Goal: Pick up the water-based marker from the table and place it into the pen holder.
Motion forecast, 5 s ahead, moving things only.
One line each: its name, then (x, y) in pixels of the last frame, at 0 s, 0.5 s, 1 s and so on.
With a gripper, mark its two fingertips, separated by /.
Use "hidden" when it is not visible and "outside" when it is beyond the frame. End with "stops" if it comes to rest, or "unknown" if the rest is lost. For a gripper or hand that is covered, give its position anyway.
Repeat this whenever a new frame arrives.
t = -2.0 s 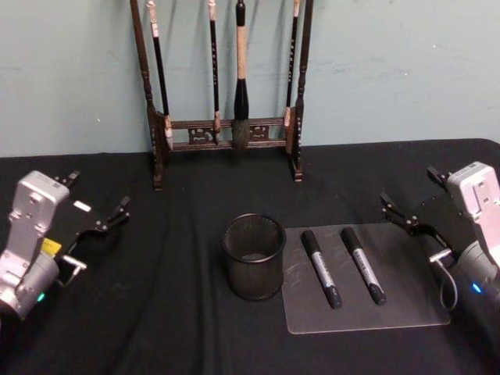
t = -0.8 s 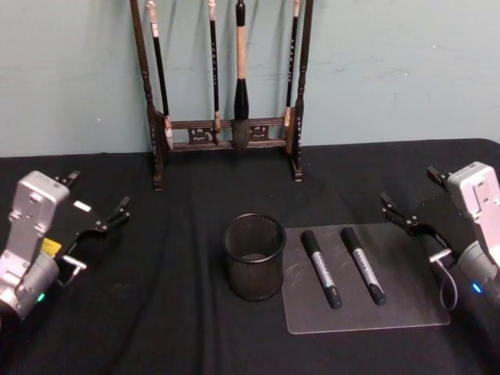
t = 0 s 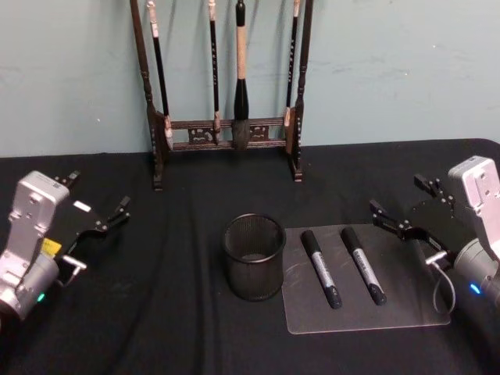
black marker with white label: (363, 266) (363, 266) (363, 266) (363, 266) (363, 266) (363, 266) (363, 266) (359, 264) (359, 235) (353, 204) (320, 172)
robot's right gripper: (375, 205)/(418, 181) (362, 225)/(403, 203) (351, 249)/(391, 227) (347, 268)/(385, 245) (346, 276)/(383, 254) (345, 279)/(383, 256) (351, 274)/(376, 259) (361, 269)/(369, 265) (361, 263)/(369, 258) (361, 206)/(369, 201) (326, 170)/(334, 164)

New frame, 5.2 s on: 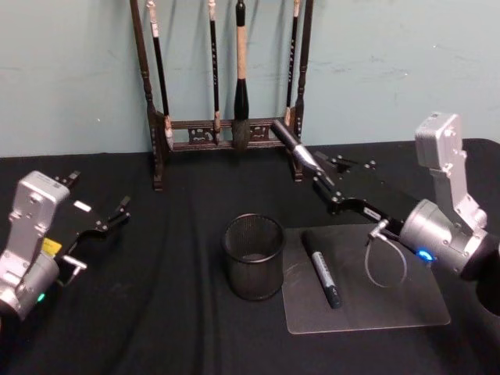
black marker with white label: (306, 159) (266, 165) (246, 178) (235, 191) (233, 207) (239, 223) (245, 240) (241, 245) stops
robot's right gripper: (310, 167)/(318, 160) (270, 176)/(277, 168) (250, 189)/(256, 181) (239, 200)/(245, 192) (235, 213)/(240, 206) (234, 219)/(240, 211) (228, 224)/(242, 204) (224, 232)/(248, 198) (226, 228)/(251, 193) (251, 204)/(280, 170) (292, 209)/(324, 179)

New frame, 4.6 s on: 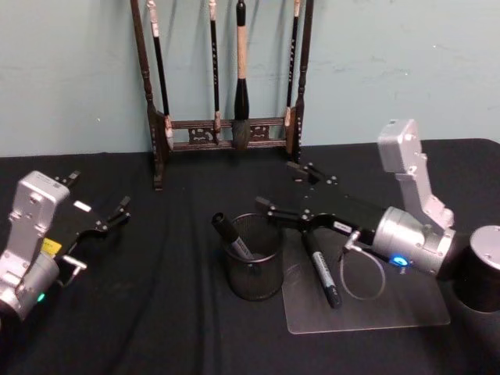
robot's right gripper: (258, 202)/(287, 169) (296, 212)/(329, 183) (310, 246)/(344, 219) (308, 274)/(341, 248) (306, 280)/(338, 252) (305, 275)/(337, 248) (299, 275)/(331, 248) (299, 278)/(330, 251) (301, 275)/(327, 253) (310, 268)/(320, 259) (312, 267)/(319, 261)

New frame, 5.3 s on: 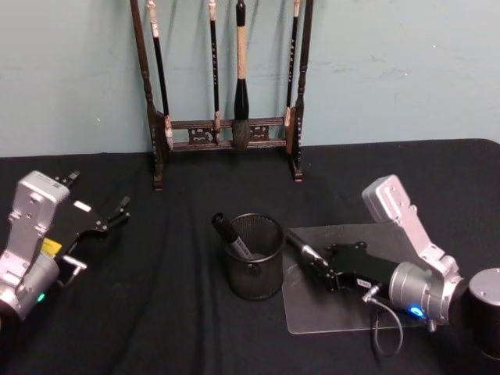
black marker with white label: (314, 259) (313, 223) (302, 195) (268, 180) (240, 186) (232, 196) (235, 219) (241, 249) stops
robot's right gripper: (308, 256)/(315, 250) (309, 224)/(316, 217) (297, 195)/(303, 188) (262, 182)/(267, 175) (236, 187)/(242, 180) (227, 199)/(233, 191) (226, 203)/(234, 192) (218, 211)/(239, 184) (218, 208)/(245, 175) (256, 185)/(286, 154) (311, 209)/(345, 184)

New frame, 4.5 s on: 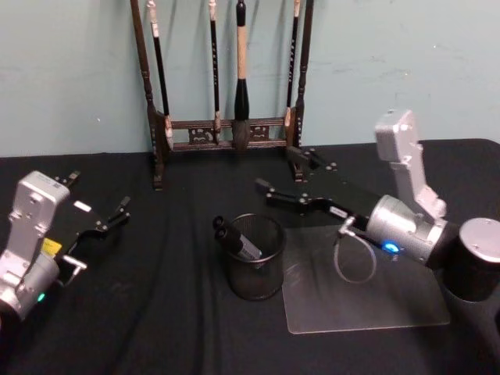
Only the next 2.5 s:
robot's right gripper: (256, 185)/(286, 154) (311, 209)/(345, 184) (318, 231)/(352, 209) stops

